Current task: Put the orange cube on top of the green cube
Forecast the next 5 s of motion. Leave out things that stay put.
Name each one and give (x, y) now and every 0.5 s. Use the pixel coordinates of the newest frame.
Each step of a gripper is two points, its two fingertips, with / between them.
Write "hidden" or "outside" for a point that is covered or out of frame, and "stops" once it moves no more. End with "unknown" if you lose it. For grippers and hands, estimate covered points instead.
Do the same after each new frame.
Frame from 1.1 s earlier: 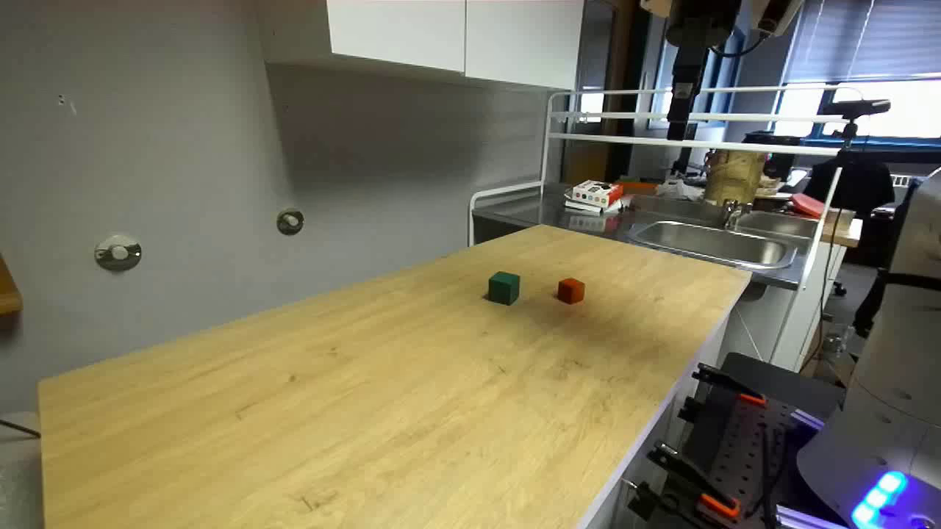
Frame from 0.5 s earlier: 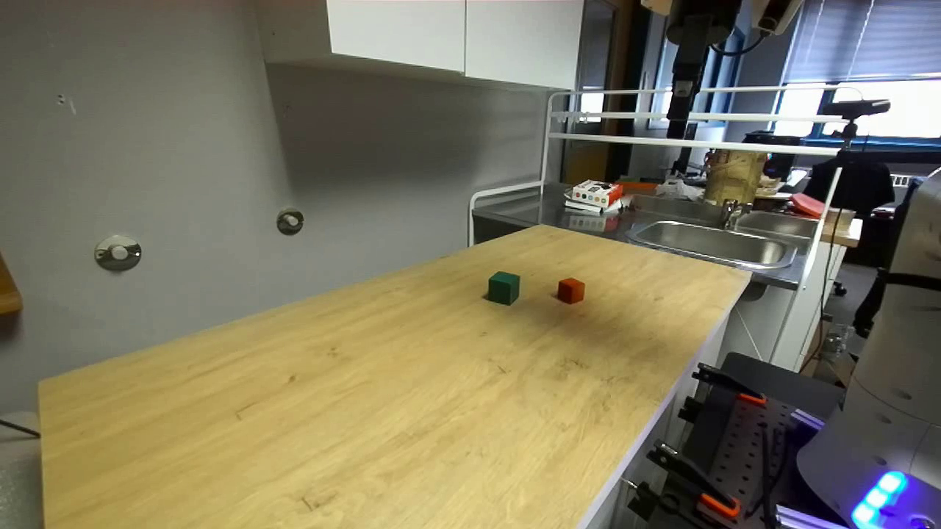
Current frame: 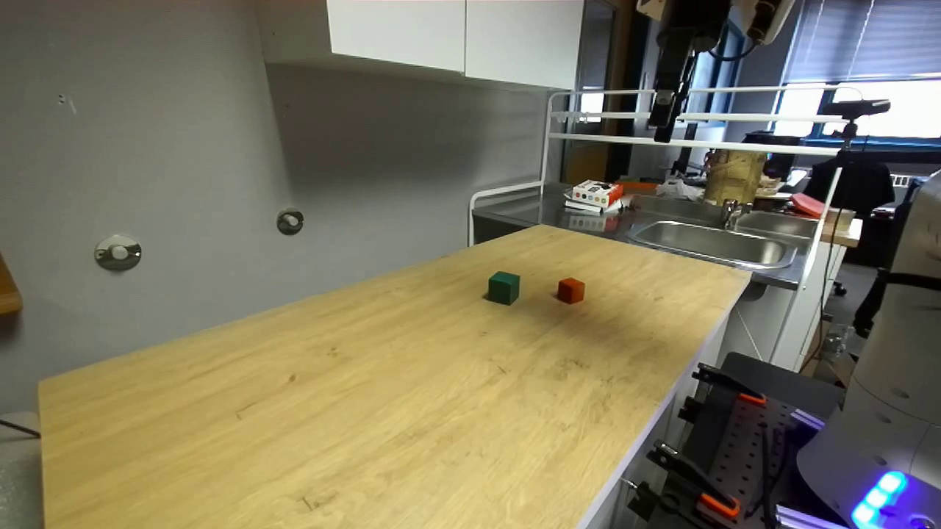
orange cube: (570, 291) (570, 291) (570, 291) (570, 291) (570, 291) (570, 291) (576, 289) (579, 285) (581, 281) (575, 272) (546, 263)
gripper: (662, 139)/(658, 123) (621, 166)/(603, 158) (604, 206)/(580, 205) (607, 240)/(581, 242) (606, 263)/(579, 267) (601, 282)/(574, 288) (585, 279)/(559, 285) (581, 287)/(563, 293) (582, 287)/(570, 291) (578, 272)/(566, 275) (543, 261)/(531, 264)

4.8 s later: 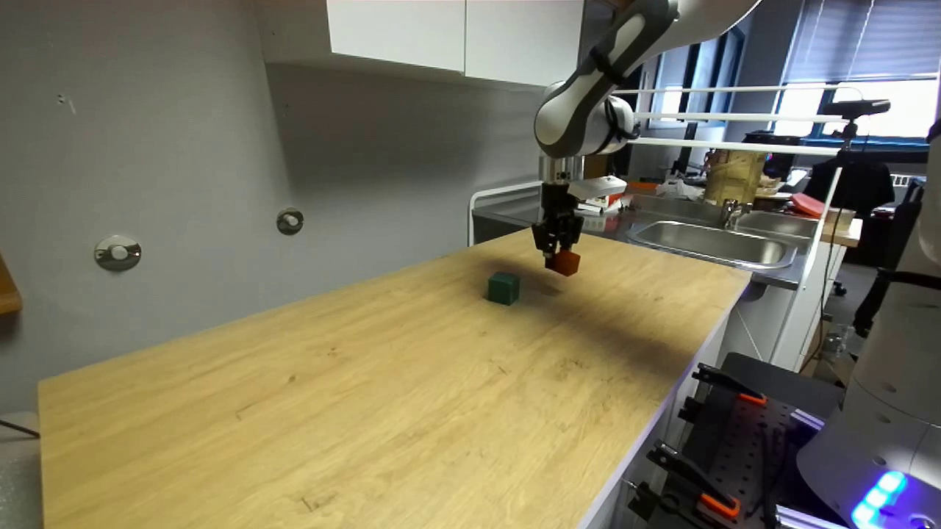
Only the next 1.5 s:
orange cube: (563, 263) (520, 263) (505, 265) (502, 268)
gripper: (562, 262)/(550, 266) (519, 260)/(507, 264) (503, 261)/(491, 265) (498, 266)/(486, 271)

